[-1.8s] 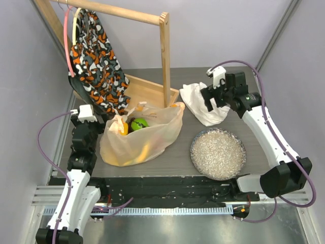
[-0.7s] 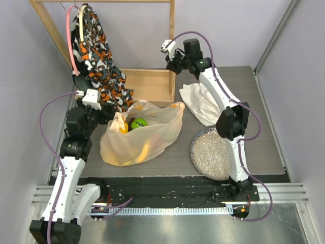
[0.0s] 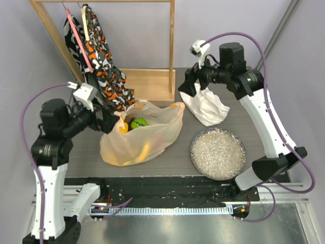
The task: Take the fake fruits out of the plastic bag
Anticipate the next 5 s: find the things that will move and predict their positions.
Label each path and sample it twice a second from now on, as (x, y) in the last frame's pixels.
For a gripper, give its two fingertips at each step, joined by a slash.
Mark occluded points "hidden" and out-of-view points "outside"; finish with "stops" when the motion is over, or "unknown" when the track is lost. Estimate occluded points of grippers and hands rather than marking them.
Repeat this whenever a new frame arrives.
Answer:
translucent plastic bag: (142, 135) (142, 135) (142, 135) (147, 116) (152, 114) (150, 119) (151, 123) (152, 125) (154, 121) stops
small green watermelon: (139, 126) (139, 126) (139, 126) hidden (161, 106) (161, 106) hidden hidden (162, 113) (163, 110) (178, 116)
red dragon fruit: hidden hidden hidden hidden (167, 114) (166, 114) (163, 122) (160, 129) (165, 125) stops
yellow bell pepper: hidden hidden hidden hidden (143, 109) hidden hidden hidden (150, 108) stops
yellow banana bunch: (135, 154) (135, 154) (135, 154) (144, 140) (148, 132) (147, 132) (146, 133) (144, 134) hidden hidden hidden
dark purple grapes: (131, 125) (131, 125) (131, 126) hidden (149, 116) (148, 116) (148, 121) (148, 125) (150, 118) stops
robot's left gripper: (102, 107)/(120, 116) (118, 117)/(122, 119) (113, 120)/(126, 129) (128, 91)/(128, 91) (130, 107)/(130, 107) (122, 118)/(122, 118) (120, 114)/(120, 114) (120, 117)/(124, 117) (121, 114)/(130, 114) stops
robot's right gripper: (179, 88)/(189, 76) (169, 117)/(177, 109) (170, 114)/(178, 109) (173, 77)/(173, 77) (188, 95)/(195, 92) (166, 96)/(171, 87) (161, 126)/(164, 122) (169, 141)/(172, 133) (164, 113)/(175, 103) (158, 115)/(165, 109) (182, 91)/(192, 82)

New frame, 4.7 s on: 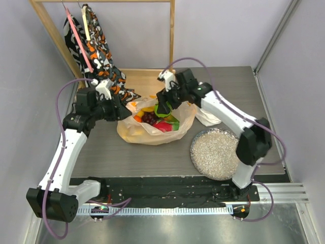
small green watermelon: (163, 109) (190, 122) (217, 134) (219, 135) (214, 139) stops
red dragon fruit: (166, 126) (166, 126) (166, 126) (166, 126) (166, 126) (165, 127) (162, 130) (163, 130) (164, 126) (164, 100) (177, 75)
dark purple grapes: (150, 118) (151, 117) (153, 116) (153, 115) (153, 115) (151, 118) (150, 120) (148, 120) (149, 119) (151, 119) (156, 114)
robot's left gripper: (123, 113)/(131, 112) (121, 113)/(129, 112) (120, 112)/(128, 111) (119, 112)/(128, 111) (120, 115)/(129, 114) (119, 122)/(128, 121) (119, 125)/(128, 125) (119, 127)/(128, 126) (118, 126)/(127, 126) (118, 127)/(127, 126) (119, 121)/(128, 120)
robot's right gripper: (159, 111)/(167, 103) (210, 101)/(222, 94) (215, 137)/(226, 129) (212, 131)/(224, 122) (193, 108)/(203, 97) (161, 131)/(165, 123) (166, 141)/(171, 127) (157, 132)/(165, 117) (159, 131)/(164, 121) (163, 94)/(173, 87) (180, 52)/(187, 53)

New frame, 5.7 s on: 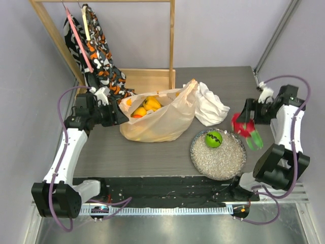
translucent plastic bag: (159, 115) (158, 115) (157, 116) (155, 117) (151, 124) (153, 125) (155, 125) (154, 125) stops
red dragon fruit: (245, 128) (236, 146) (237, 145) (239, 145) (239, 145) (239, 145) (239, 145) hidden (240, 145) stops
yellow bell pepper: (152, 104) (152, 104) (152, 104) (152, 105) (151, 108) (150, 108) (151, 108) (153, 108) (153, 108) (157, 110) (168, 110)
dark purple grapes: hidden (159, 112) (159, 112) (156, 114) (153, 117) (153, 119) (152, 120) stops
robot's left gripper: (119, 120)/(128, 119) (116, 120)/(125, 118) (115, 121)/(124, 120) (117, 120)/(126, 119) (117, 121)/(126, 119) (117, 125)/(125, 123) (116, 125)/(125, 123) (117, 124)/(125, 122) (116, 122)/(125, 120) (115, 120)/(124, 118) (115, 115)/(123, 113)
robot's right gripper: (238, 121)/(251, 122) (227, 139)/(239, 141) (227, 88)/(241, 81) (156, 98)/(158, 95) (161, 156)/(162, 149) (153, 123)/(159, 113) (164, 121)/(170, 110) (157, 118)/(163, 107) (147, 113)/(155, 101) (151, 110)/(156, 100) (165, 120)/(168, 109)

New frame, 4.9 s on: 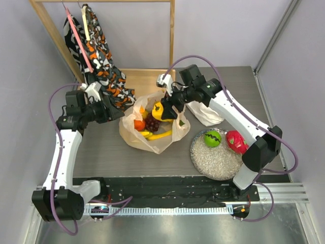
yellow bell pepper: (162, 112) (200, 112) (208, 135) (197, 150) (200, 147) stops
robot's left gripper: (115, 115)/(124, 113) (114, 114)/(123, 112) (114, 114)/(123, 112) (114, 115)/(123, 113) (114, 116)/(123, 114) (122, 110)/(133, 113) (139, 118)/(145, 127) (143, 127)/(143, 127) stops
robot's right gripper: (162, 117)/(165, 107) (219, 90)/(228, 81) (204, 148)/(204, 136) (200, 156)/(199, 144) (198, 155)/(199, 138) (179, 122)/(182, 101) (160, 122)/(164, 112) (171, 130)/(180, 120) (167, 121)/(175, 111) (167, 130)/(174, 122) (174, 121)/(184, 111)

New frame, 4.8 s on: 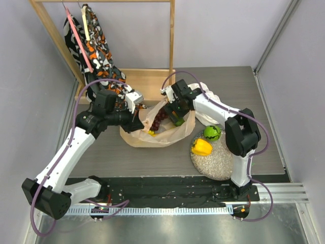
translucent plastic bag: (157, 126) (156, 125) (158, 125) (157, 122) (157, 121) (157, 120) (157, 120) (157, 124) (154, 127) (147, 135) (141, 138)
orange and green mango: (177, 118) hidden (174, 111) (204, 111) (216, 150) (205, 159) (208, 162) stops
yellow banana bunch: (156, 134) (156, 133) (156, 133) (155, 133) (155, 133) (155, 133) (155, 133) (154, 134) (150, 135) (139, 139) (133, 140)
small orange fruit: hidden hidden hidden (143, 124) (143, 124) (142, 123) (142, 123) (140, 125) (139, 127) (136, 132) hidden
robot's left gripper: (144, 126)/(144, 126) (144, 126)/(144, 126) (143, 122)/(143, 122) (144, 116)/(144, 116) (140, 114)/(140, 114) (140, 113)/(140, 113) (139, 113)/(139, 113) (137, 119)/(137, 119) (128, 118)/(128, 118) (118, 133)/(118, 133) (108, 143)/(108, 143)
robot's right gripper: (173, 121)/(182, 112) (172, 119)/(179, 111) (170, 117)/(176, 107) (189, 101)/(195, 91) (214, 158)/(215, 144) (202, 164)/(200, 150) (204, 171)/(200, 152) (171, 120)/(174, 99) (163, 146)/(164, 133) (161, 162)/(158, 148) (142, 144)/(142, 131)

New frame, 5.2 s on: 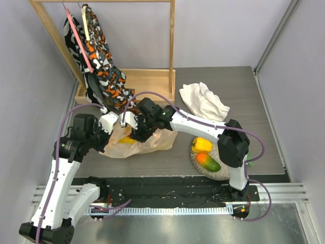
translucent plastic bag: (140, 139) (144, 138) (143, 142) (143, 142) (143, 137) (148, 131) (153, 126) (158, 122) (157, 124) (148, 118) (146, 118)
yellow banana bunch: (132, 140) (134, 142) (134, 142) (134, 141) (132, 136) (148, 115) (168, 92) (187, 68) (189, 32) (204, 87) (206, 138)
robot's left gripper: (108, 142)/(108, 142) (109, 136)/(109, 136) (110, 136)/(110, 136) (110, 135)/(110, 135) (111, 133)/(111, 133) (108, 124)/(108, 124) (111, 120)/(111, 120) (114, 118)/(114, 118) (115, 112)/(115, 112) (99, 96)/(99, 96) (103, 100)/(103, 100)
robot's right gripper: (139, 142)/(139, 129) (161, 157)/(158, 145) (134, 141)/(134, 132) (133, 145)/(134, 136) (130, 136)/(130, 131) (150, 140)/(149, 135) (163, 126)/(163, 120) (194, 83)/(198, 80) (181, 37)/(184, 34) (218, 110)/(220, 105) (227, 151)/(226, 146)

